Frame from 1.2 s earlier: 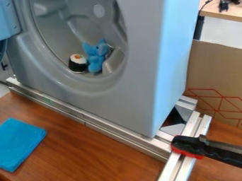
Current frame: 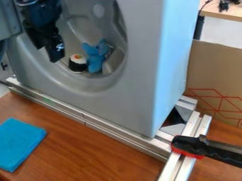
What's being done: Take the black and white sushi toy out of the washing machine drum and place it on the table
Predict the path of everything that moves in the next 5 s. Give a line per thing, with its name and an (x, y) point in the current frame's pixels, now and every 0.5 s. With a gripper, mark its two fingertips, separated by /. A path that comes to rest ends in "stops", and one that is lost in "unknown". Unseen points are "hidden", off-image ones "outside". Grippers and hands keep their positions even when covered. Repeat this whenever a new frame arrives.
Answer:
black and white sushi toy: (78, 63) (78, 63) (78, 63) (78, 63) (78, 63) (77, 63) (58, 72) (35, 83) (11, 108) (7, 119) (14, 131)
black robot gripper: (55, 61)/(40, 48) (60, 66)/(44, 54) (65, 70)/(50, 58) (73, 71)/(58, 60) (79, 72)/(65, 62) (79, 72)/(68, 63) (60, 80)/(48, 72) (36, 90)/(23, 82) (9, 115)/(0, 105) (4, 128)/(0, 118) (9, 140)/(5, 128)

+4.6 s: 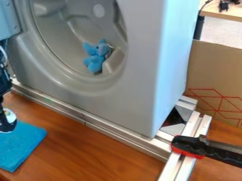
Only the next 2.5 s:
black and white sushi toy: (6, 121) (16, 129) (27, 121) (39, 113) (42, 114) (41, 115)
black robot gripper: (3, 130)/(0, 120) (11, 138)/(7, 127) (23, 129)/(20, 119) (35, 120)/(32, 110) (39, 121)/(36, 111) (36, 124)/(34, 112)

